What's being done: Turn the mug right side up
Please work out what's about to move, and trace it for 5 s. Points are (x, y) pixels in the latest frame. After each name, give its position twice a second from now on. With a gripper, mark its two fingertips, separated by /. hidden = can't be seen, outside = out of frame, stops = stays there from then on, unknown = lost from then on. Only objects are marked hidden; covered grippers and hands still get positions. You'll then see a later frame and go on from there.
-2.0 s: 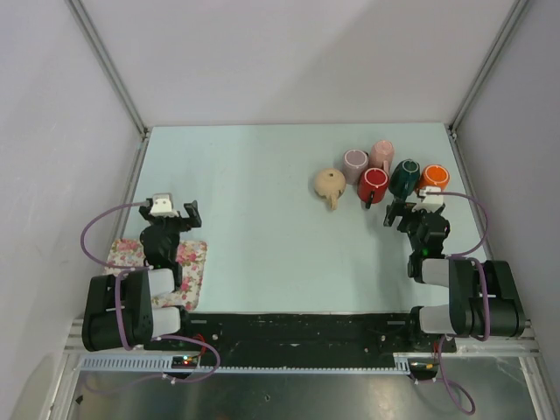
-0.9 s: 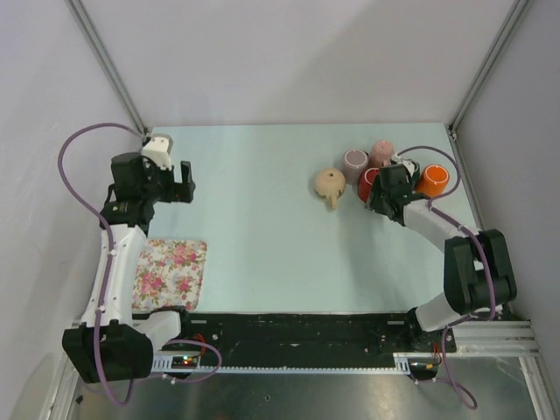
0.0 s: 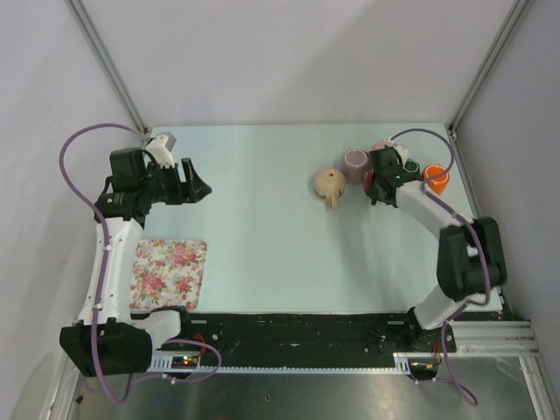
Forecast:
red mug: (376, 182) (313, 127) (269, 126) (248, 133) (180, 189) (125, 253) stops
beige round mug: (330, 185) (330, 185) (330, 185) (330, 185) (330, 185) (330, 185) (330, 185) (330, 185) (330, 183) (289, 150) (249, 121)
robot's left gripper: (191, 190)/(211, 189) (233, 149)/(246, 152) (257, 127)/(261, 126) (259, 128)/(259, 128) (181, 198)/(182, 198) (133, 255)/(134, 255) (126, 254)/(139, 253) (118, 219)/(142, 221) (161, 198)/(183, 203) (190, 158)/(213, 166) (222, 138)/(233, 143)
robot's right gripper: (375, 193)/(378, 194) (316, 147)/(318, 147) (272, 149)/(272, 149) (256, 156)/(266, 155) (276, 188)/(301, 185) (279, 193)/(305, 188) (297, 195)/(326, 189) (332, 203)/(352, 200) (333, 203)/(337, 203) (283, 160)/(286, 160) (243, 157)/(244, 157)

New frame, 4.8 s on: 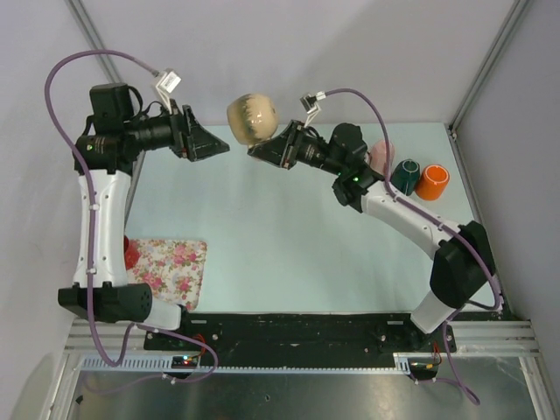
beige round mug: (253, 120) (240, 122) (205, 165) (160, 232) (149, 245) (147, 247) (150, 248) stops
dark green mug: (404, 178) (404, 178) (404, 178) (404, 178) (404, 178) (404, 178) (404, 178) (404, 178) (404, 178) (404, 178) (388, 133)
robot's left gripper: (215, 139)/(228, 146) (231, 132)/(238, 134) (227, 151)/(227, 151) (176, 241)/(176, 241) (166, 254)/(166, 254) (167, 253)/(167, 253) (157, 251)/(169, 252) (148, 224)/(166, 228) (161, 204)/(181, 209) (166, 203)/(185, 208) (174, 175)/(197, 183)
robot's right gripper: (250, 150)/(251, 149) (230, 157)/(232, 157) (225, 179)/(239, 178) (253, 207)/(274, 202) (261, 200)/(282, 195) (272, 193)/(295, 189) (282, 188)/(306, 185) (369, 174)/(397, 175) (401, 191)/(422, 192) (406, 193)/(409, 193) (409, 153)/(413, 153)

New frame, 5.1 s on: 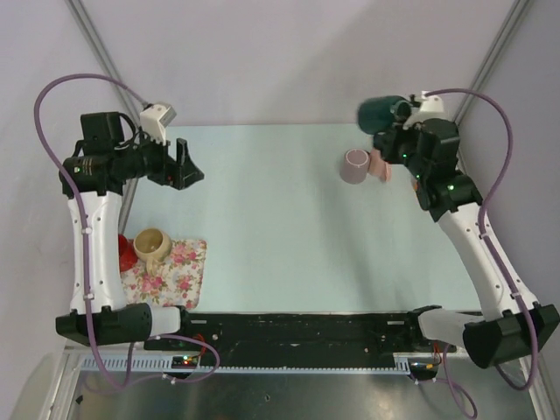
dark green mug: (382, 116) (263, 122) (234, 118) (217, 145) (187, 239) (181, 249) (180, 246) stops
tall pink mug: (382, 157) (382, 157) (382, 157) (382, 157) (382, 157) (382, 157) hidden (382, 157) (382, 157) (391, 143) (292, 96)
robot's left gripper: (180, 165)/(203, 175) (219, 144)/(235, 155) (229, 126)/(234, 130) (222, 152)/(223, 152) (194, 245)/(195, 246) (189, 252)/(190, 252) (182, 240)/(195, 245) (178, 212)/(194, 218) (178, 207)/(194, 214) (179, 189)/(202, 198) (203, 138)/(224, 156)
robot's right gripper: (378, 138)/(383, 138) (259, 146)/(261, 146) (229, 148)/(230, 147) (226, 165)/(240, 164) (263, 204)/(286, 202) (278, 195)/(302, 193) (327, 180)/(355, 180) (384, 172)/(405, 171) (386, 171)/(393, 170) (394, 161)/(398, 161) (290, 114)/(292, 112)

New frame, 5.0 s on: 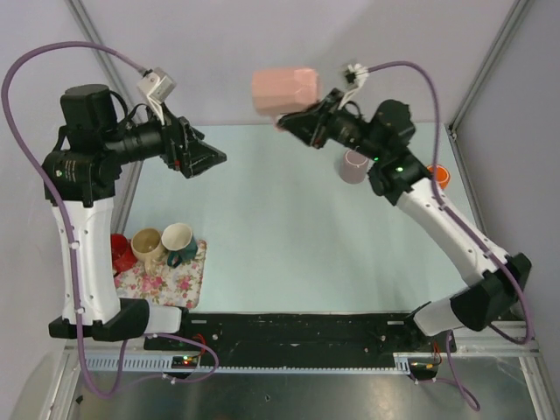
tall pink mug: (285, 93) (240, 121) (247, 111) (232, 106) (210, 113) hidden (117, 291) (114, 289) stops
robot's left gripper: (206, 137)/(226, 155) (213, 117)/(228, 134) (209, 114)/(225, 129) (224, 113)/(232, 124) (202, 129)/(203, 129) (129, 226)/(131, 226) (118, 300)/(120, 300) (121, 295)/(123, 295) (115, 290)/(124, 292) (104, 281)/(127, 288) (116, 228)/(142, 236)
robot's right gripper: (280, 119)/(283, 117) (239, 150)/(240, 148) (248, 138)/(250, 136) (227, 135)/(228, 132) (223, 152)/(236, 142) (249, 176)/(268, 161) (253, 179)/(271, 163) (254, 177)/(273, 161) (255, 176)/(275, 160) (261, 174)/(283, 159) (398, 142)/(429, 151)

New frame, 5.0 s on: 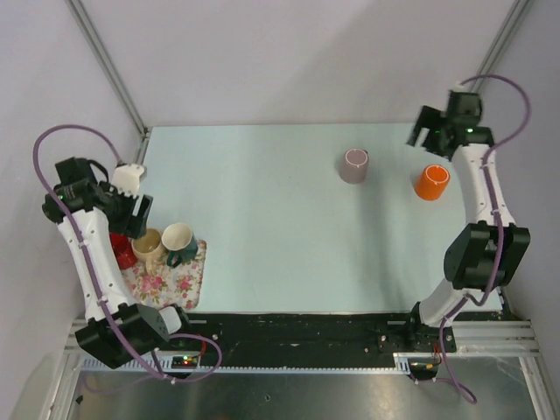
orange mug: (433, 181) (433, 181) (427, 189) (415, 202) (397, 197) (337, 169) (261, 148) (240, 151) (206, 185) (152, 243) (146, 279)
robot's left gripper: (119, 223)/(145, 232) (139, 216)/(165, 223) (142, 215)/(167, 223) (142, 215)/(167, 223) (143, 215)/(168, 223) (182, 181)/(204, 194) (223, 141)/(237, 160) (244, 152)/(244, 153) (212, 185)/(212, 185) (155, 249)/(155, 249) (155, 277)/(155, 277)
robot's right gripper: (410, 142)/(440, 153) (444, 151)/(465, 164) (429, 173)/(440, 180) (407, 193)/(414, 195) (407, 190)/(410, 191) (334, 138)/(336, 138) (248, 107)/(249, 106) (230, 114)/(231, 112) (231, 138)/(250, 127) (245, 151)/(268, 138) (232, 164)/(259, 148)

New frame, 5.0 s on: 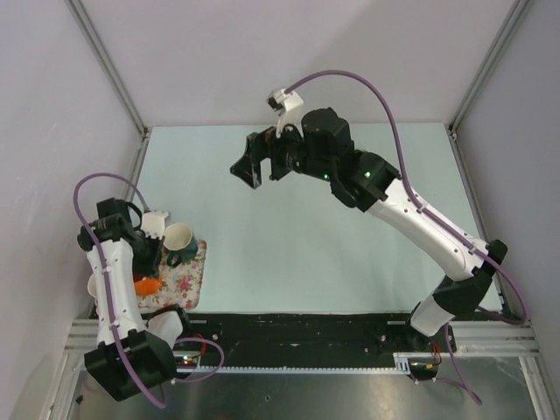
orange mug: (145, 282) (140, 289) hidden hidden hidden (172, 247) (174, 249) hidden hidden hidden (195, 260)
robot's left gripper: (156, 276)/(156, 276) (149, 286)/(149, 286) (143, 279)/(143, 279) (155, 278)/(155, 278) (185, 269)/(185, 269) (184, 265)/(184, 265) (196, 275)/(196, 275) (186, 279)/(186, 279) (185, 275)/(185, 275) (193, 271)/(193, 271) (197, 271)/(197, 271)
robot's right gripper: (233, 168)/(260, 151) (257, 181)/(286, 165) (267, 181)/(296, 165) (268, 181)/(299, 165) (279, 184)/(311, 168) (286, 185)/(318, 170) (286, 186)/(318, 170) (287, 187)/(319, 171) (284, 192)/(314, 176) (247, 268)/(252, 239) (213, 261)/(212, 237)

